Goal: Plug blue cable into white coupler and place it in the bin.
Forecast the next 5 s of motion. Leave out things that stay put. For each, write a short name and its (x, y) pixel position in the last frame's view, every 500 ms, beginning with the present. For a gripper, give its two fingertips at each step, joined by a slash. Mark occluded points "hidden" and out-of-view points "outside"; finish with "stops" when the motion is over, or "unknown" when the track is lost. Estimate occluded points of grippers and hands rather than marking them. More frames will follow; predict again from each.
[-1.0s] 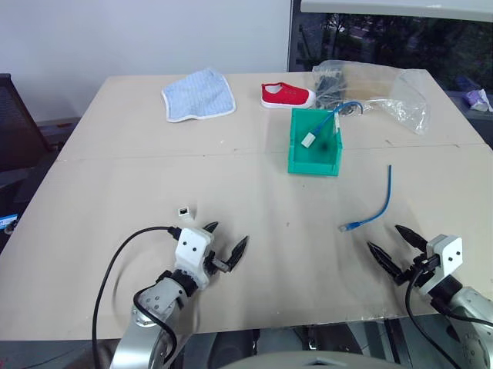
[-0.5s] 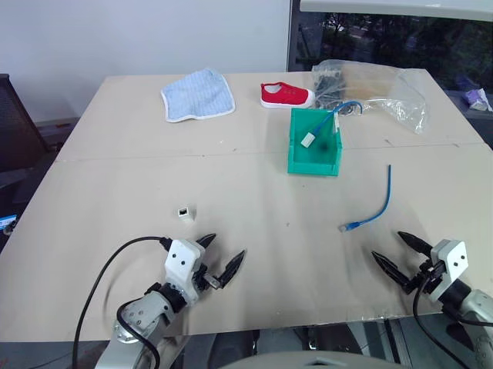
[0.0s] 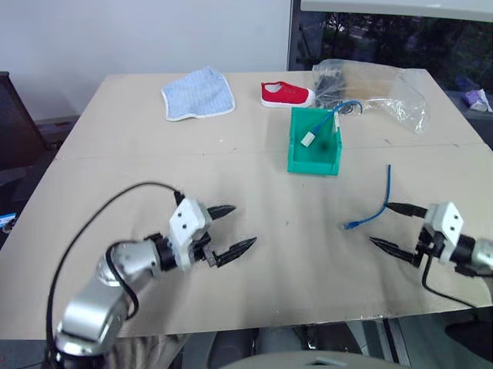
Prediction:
blue network cable: (381, 211) (383, 213) (375, 215) (349, 211) (339, 208) (353, 201) (360, 202) (365, 205) (376, 195) (382, 175) (373, 176)
left gripper: (236, 208)/(257, 238) (259, 214)/(264, 256) (263, 216)/(267, 257) (276, 197)/(282, 233) (291, 199)/(294, 225) (316, 204)/(317, 212) (324, 211)/(324, 214) (325, 215)/(326, 218) (309, 198)/(317, 231) (161, 201)/(201, 209) (171, 214)/(207, 215)
right gripper: (384, 204)/(369, 238) (351, 214)/(348, 236) (340, 212)/(337, 224) (334, 187)/(326, 216) (354, 207)/(337, 235) (349, 223)/(332, 247) (333, 202)/(324, 219) (332, 207)/(330, 211) (344, 197)/(343, 201) (350, 177)/(348, 181) (342, 178)/(340, 182)

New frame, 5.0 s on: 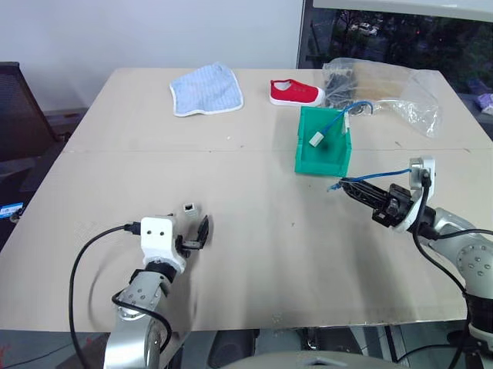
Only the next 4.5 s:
blue network cable: (373, 176) (370, 176) (363, 171) (351, 171) (344, 175) (343, 175) (330, 171) (330, 150) (350, 95) (323, 123)
white coupler: (189, 211) (219, 206) (273, 206) (294, 216) (298, 218) (298, 218) (296, 217) (295, 199) (309, 144) (303, 158)
left gripper: (171, 214)/(207, 215) (214, 205)/(228, 206) (272, 202)/(281, 211) (295, 212)/(299, 224) (300, 214)/(303, 227) (299, 214)/(302, 227) (298, 213)/(301, 226) (294, 196)/(301, 214) (283, 143)/(305, 169) (277, 139)/(305, 158)
right gripper: (342, 178)/(340, 182) (336, 181)/(334, 186) (321, 185)/(319, 191) (308, 199)/(306, 206) (301, 205)/(300, 212) (302, 207)/(301, 214) (296, 205)/(295, 212) (298, 182)/(297, 188) (324, 113)/(320, 121) (339, 93)/(324, 111)

